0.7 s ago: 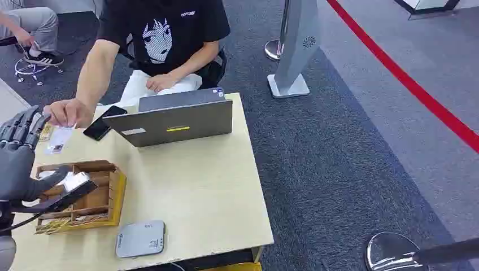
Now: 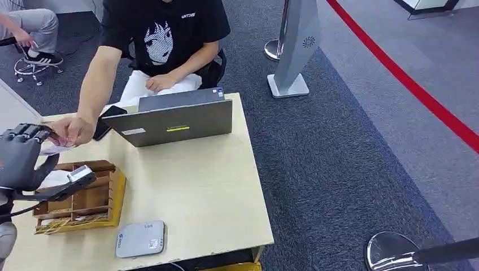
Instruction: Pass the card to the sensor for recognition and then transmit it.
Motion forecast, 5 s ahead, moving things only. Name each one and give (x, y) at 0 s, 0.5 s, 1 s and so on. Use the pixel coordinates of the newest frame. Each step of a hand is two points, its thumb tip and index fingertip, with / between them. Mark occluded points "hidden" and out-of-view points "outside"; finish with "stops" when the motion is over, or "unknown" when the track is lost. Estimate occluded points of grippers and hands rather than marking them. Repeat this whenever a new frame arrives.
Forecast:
white card: (56, 147) (67, 165) (89, 195) (122, 235) (129, 239) (119, 221) (89, 180) (59, 152) (54, 152) (71, 140) (88, 128)
robot hand: (56, 155) (68, 169) (92, 196) (126, 236) (130, 241) (124, 222) (96, 181) (60, 155) (53, 156) (66, 187) (78, 217)
human hand on the left: (71, 143)/(61, 144) outside outside outside outside outside outside (78, 110)/(56, 125) (65, 147)/(46, 144) (90, 125)/(77, 123) (116, 103)/(107, 102)
human hand on the right: (150, 79)/(147, 87) (150, 79)/(147, 87) (152, 77)/(149, 84) (157, 70)/(154, 76) (163, 61)/(160, 68) (162, 69)/(159, 75) (158, 73)/(156, 79) (157, 75)/(154, 81) (158, 78)/(155, 85) (154, 57)/(153, 65) (151, 36)/(152, 45)

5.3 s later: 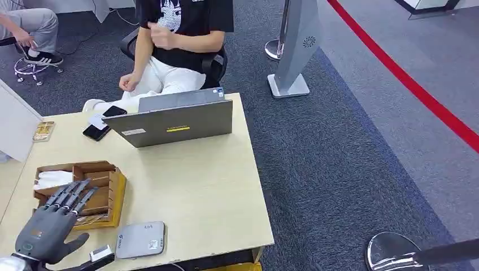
thin wooden tag: (90, 219) (90, 219) (90, 219) (90, 219) (90, 216) (84, 194) (57, 139) (51, 130) (75, 113) (148, 91) (156, 94)
robot hand: (86, 235) (79, 239) (80, 238) (86, 231) (84, 220) (80, 198) (55, 142) (48, 138) (47, 149) (31, 165) hidden
human hand on the left: (131, 90)/(125, 90) (148, 94)/(142, 95) (156, 95)/(149, 96) (157, 95)/(151, 97) (154, 93)/(149, 95) (131, 83)/(131, 90) (88, 88)/(89, 102) (53, 123)/(60, 136) (78, 109)/(81, 117) (149, 89)/(144, 93) (153, 91)/(147, 96)
human hand on the right: (149, 24)/(151, 33) outside outside outside outside outside outside (196, 4)/(188, 1) (196, 4)/(189, 1) outside (149, 46)/(145, 54)

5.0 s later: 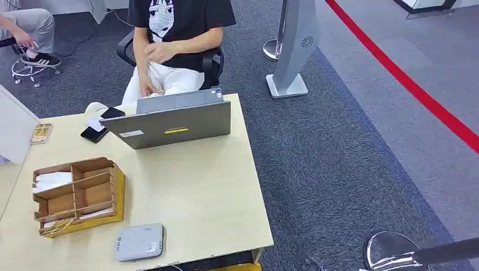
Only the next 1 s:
human hand on the right: (149, 46)/(145, 54) (157, 82)/(155, 89) (157, 78)/(156, 88)

